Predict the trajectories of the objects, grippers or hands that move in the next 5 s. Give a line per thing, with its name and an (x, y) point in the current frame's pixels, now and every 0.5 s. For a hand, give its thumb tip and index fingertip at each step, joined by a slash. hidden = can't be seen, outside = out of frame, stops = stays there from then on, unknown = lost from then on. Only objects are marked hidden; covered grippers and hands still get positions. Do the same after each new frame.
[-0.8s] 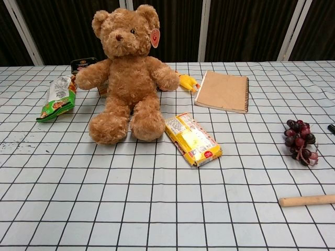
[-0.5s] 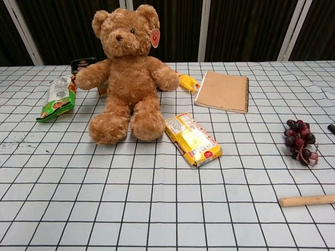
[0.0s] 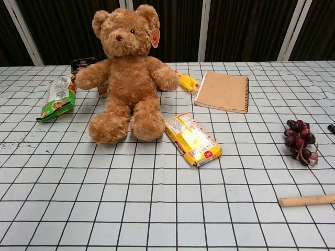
robot hand with orange fingertips: outside outside (47, 75)/(50, 60) (73, 68)/(71, 56) (93, 75)/(87, 63) (101, 78)/(93, 65) (101, 75)/(96, 64) (100, 72)/(97, 64) (99, 72)/(96, 64) (98, 74)/(95, 67) (101, 75)/(98, 66)

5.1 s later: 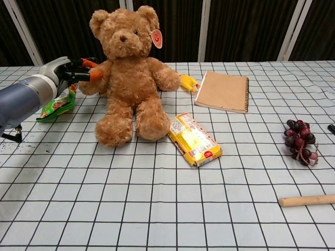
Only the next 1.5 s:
robot hand with orange fingertips: (102, 75)/(99, 66) (102, 70)/(101, 62) (87, 63)/(86, 51) outside

